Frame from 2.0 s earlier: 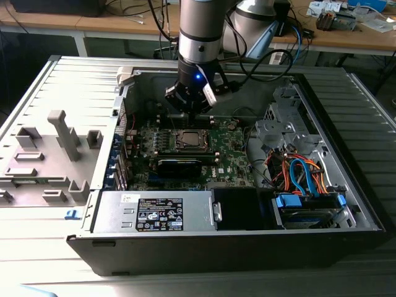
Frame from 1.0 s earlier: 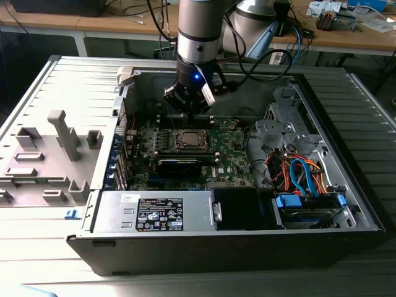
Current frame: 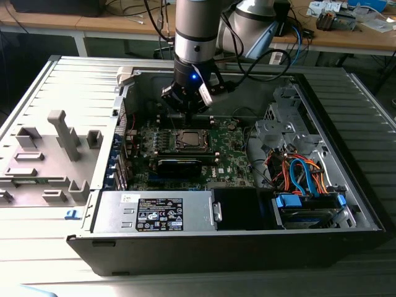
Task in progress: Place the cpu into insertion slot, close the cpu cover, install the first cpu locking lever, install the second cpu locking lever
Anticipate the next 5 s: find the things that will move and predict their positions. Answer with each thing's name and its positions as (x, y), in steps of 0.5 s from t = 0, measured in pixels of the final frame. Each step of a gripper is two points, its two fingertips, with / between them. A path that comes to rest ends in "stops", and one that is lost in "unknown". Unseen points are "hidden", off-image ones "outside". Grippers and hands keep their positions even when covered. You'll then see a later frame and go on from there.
gripper: (188, 123)/(188, 123) (187, 123)/(187, 123) (186, 123)/(185, 123) (185, 123)/(185, 123) (184, 123)/(183, 123) (183, 123)/(182, 123) (181, 123)/(181, 123) stops

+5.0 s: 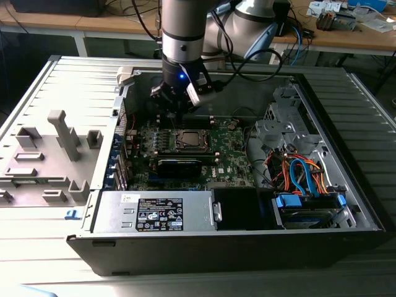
gripper: (178, 123)/(178, 123) (177, 123)/(177, 123) (176, 123)/(176, 123) (175, 123)/(175, 123) (175, 123)/(174, 123) (174, 123)/(173, 123) (173, 123)/(173, 123) (166, 123)/(166, 123) (163, 121)/(163, 121) (162, 118)/(162, 118) (162, 116)/(162, 116)

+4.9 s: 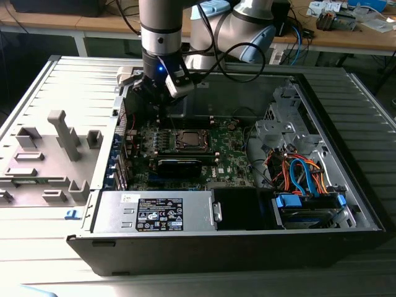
gripper: (162, 116)/(162, 116) (163, 116)/(162, 116) (164, 116)/(164, 116) (166, 116)/(165, 116) (167, 116)/(167, 116) (168, 116)/(168, 116) stops

